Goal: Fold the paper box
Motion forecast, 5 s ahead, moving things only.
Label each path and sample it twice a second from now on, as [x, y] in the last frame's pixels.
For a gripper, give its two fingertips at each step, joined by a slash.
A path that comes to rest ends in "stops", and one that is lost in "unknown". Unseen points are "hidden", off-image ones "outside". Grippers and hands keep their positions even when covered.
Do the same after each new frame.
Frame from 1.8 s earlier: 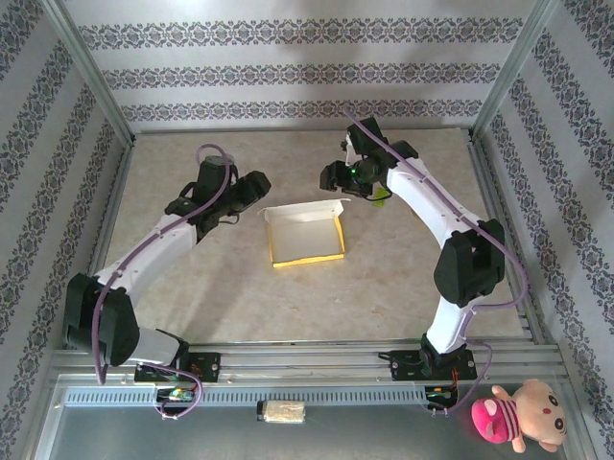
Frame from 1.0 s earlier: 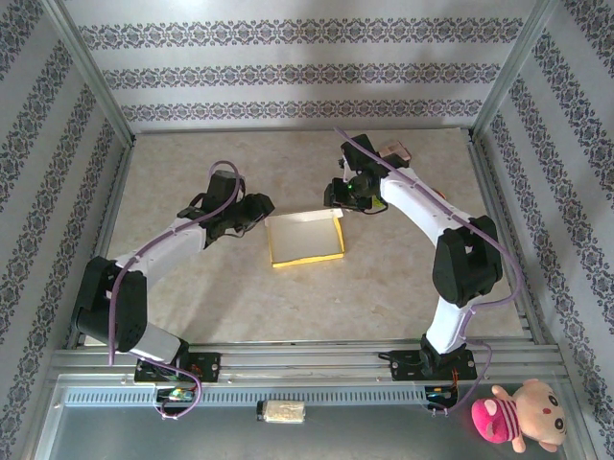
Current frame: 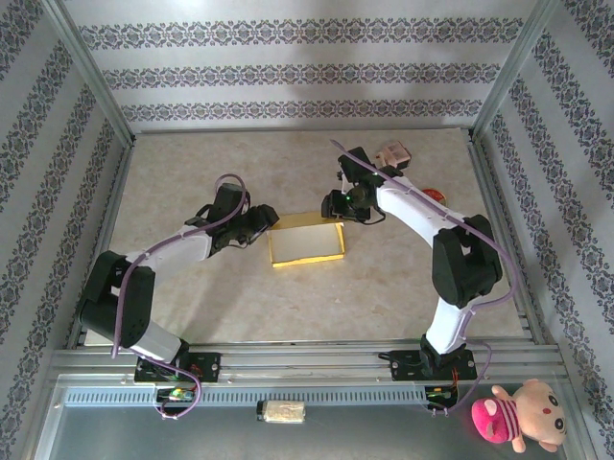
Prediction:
robot's left gripper: [265, 229]/[276, 219] [265, 224]/[275, 216] [269, 236]/[274, 232] [271, 249]/[275, 245] [273, 248]/[278, 243] [275, 250]/[278, 247] [271, 252]/[280, 244] [258, 252]/[272, 244] [261, 258]/[273, 251] [255, 255]/[273, 245] [257, 242]/[274, 236]
robot's right gripper: [328, 215]/[344, 217] [333, 214]/[347, 217] [334, 226]/[344, 228] [334, 239]/[344, 240] [335, 238]/[345, 239] [335, 236]/[344, 237] [333, 236]/[345, 237] [334, 233]/[348, 234] [337, 242]/[347, 242] [335, 238]/[347, 238] [332, 233]/[345, 233]

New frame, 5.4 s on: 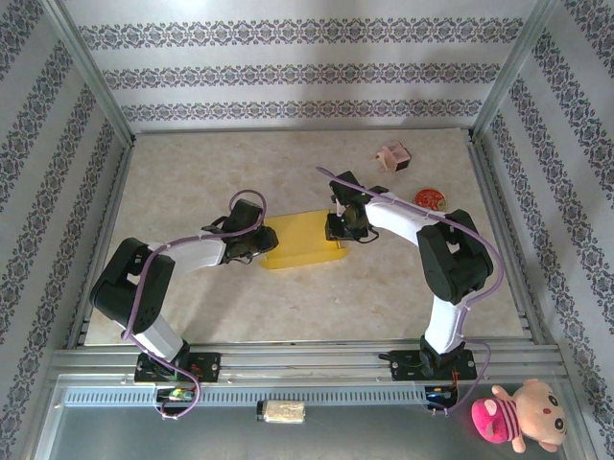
yellow paper box: [301, 239] [302, 239] [302, 239] [301, 239] [298, 237] [293, 231] [293, 225] [295, 220] stops
robot's left gripper: [265, 245]/[274, 242] [260, 244]/[274, 238] [256, 242]/[273, 236] [265, 249]/[274, 245] [257, 244]/[264, 241] [233, 230]/[251, 218] [246, 231]/[260, 218] [259, 218]/[268, 206] [254, 221]/[268, 207] [264, 224]/[270, 216] [264, 220]/[268, 214]
robot's right gripper: [332, 237]/[342, 237] [330, 230]/[342, 232] [327, 228]/[342, 230] [329, 235]/[338, 236] [324, 234]/[328, 235] [322, 232]/[324, 233] [325, 231]/[327, 232] [326, 231]/[328, 232] [326, 230]/[328, 231] [326, 230]/[328, 231] [329, 229]/[340, 234]

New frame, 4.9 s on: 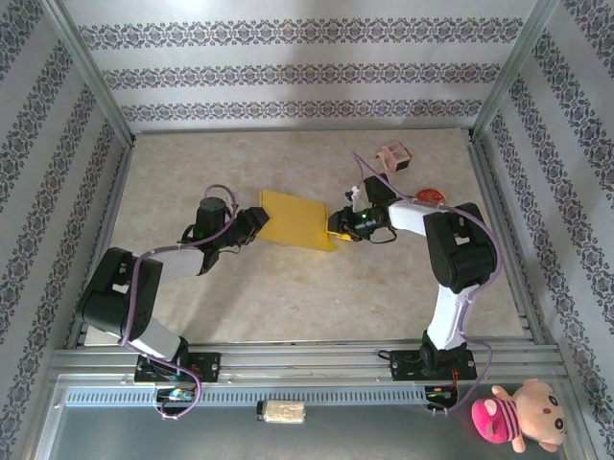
yellow paper box: [294, 220] [280, 210] [276, 211] [275, 207] [277, 204] [289, 215] [304, 235] stops
robot's left gripper: [266, 222]/[270, 216] [254, 215]/[258, 208] [254, 216]/[257, 208] [247, 211]/[250, 203] [238, 212]/[244, 193] [202, 188]/[227, 195] [224, 219]/[243, 237] [245, 220]/[259, 235] [257, 216]/[264, 225] [265, 217]/[265, 217] [267, 215]/[267, 215]
robot's right gripper: [327, 230]/[335, 234] [298, 226]/[319, 201] [289, 240]/[294, 209] [285, 220]/[287, 206] [288, 221]/[289, 209] [309, 218]/[309, 208] [312, 238]/[312, 228] stops

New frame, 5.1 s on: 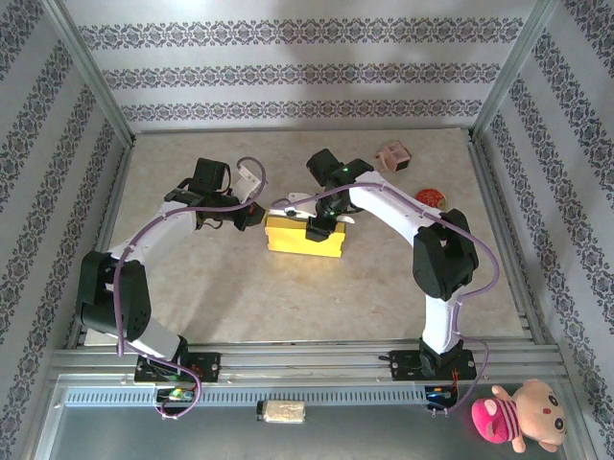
robot's left gripper: [267, 214]/[267, 214] [269, 209]/[269, 209] [270, 206]/[271, 206] [271, 207]/[271, 207] [271, 208]/[271, 209] [271, 211]/[271, 211] [272, 208]/[272, 208] [273, 208]/[273, 208] [274, 212]/[274, 212] [274, 214]/[275, 214] [273, 222]/[283, 225]

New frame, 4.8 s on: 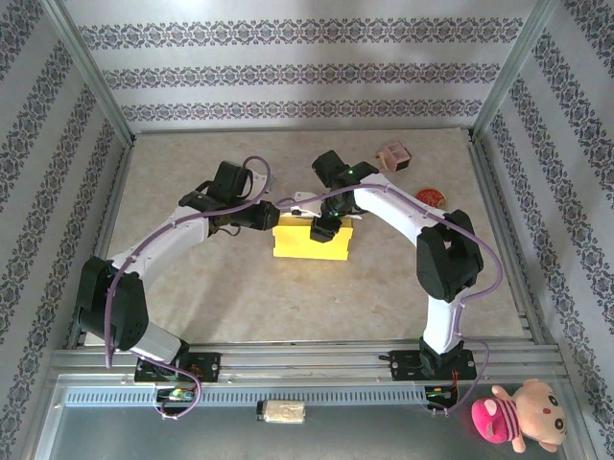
robot's left gripper: [276, 218]/[280, 219] [264, 209]/[281, 220] [260, 213]/[270, 246] [275, 206]/[278, 240] [283, 203]/[285, 236] [284, 218]/[286, 236] [284, 222]/[285, 234] stops
robot's right gripper: [314, 237]/[316, 223] [310, 235]/[313, 222] [310, 235]/[312, 221] [309, 239]/[310, 224] [308, 240]/[309, 225] [308, 241]/[309, 226] [307, 241]/[309, 222] [323, 218]/[333, 202] [347, 212]/[357, 206] [344, 212]/[349, 208] [346, 209]/[346, 209]

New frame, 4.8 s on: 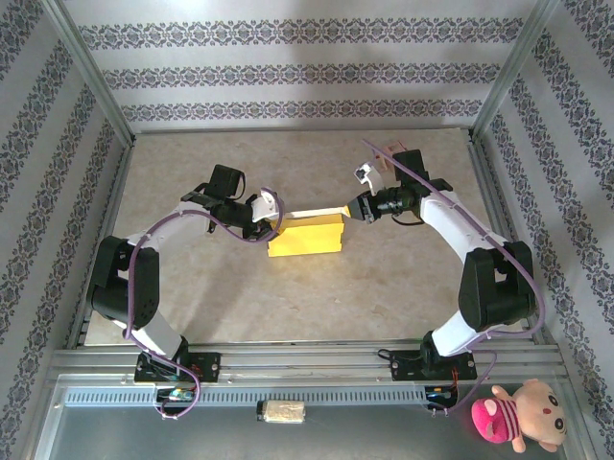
robot's left gripper: [281, 221]/[282, 232] [281, 220]/[282, 232] [281, 220]/[282, 231] [280, 220]/[281, 231] [280, 220]/[281, 230] [281, 219]/[282, 229] [281, 219]/[282, 228] [281, 219]/[282, 228] [281, 219]/[282, 228] [281, 216]/[283, 230] [271, 208]/[282, 239]
robot's right gripper: [346, 210]/[347, 209] [343, 208]/[344, 208] [341, 207]/[342, 207] [341, 210]/[341, 210] [340, 220]/[341, 220] [339, 222]/[345, 220] [341, 195]/[350, 198] [331, 202]/[341, 206] [335, 210]/[346, 212] stops

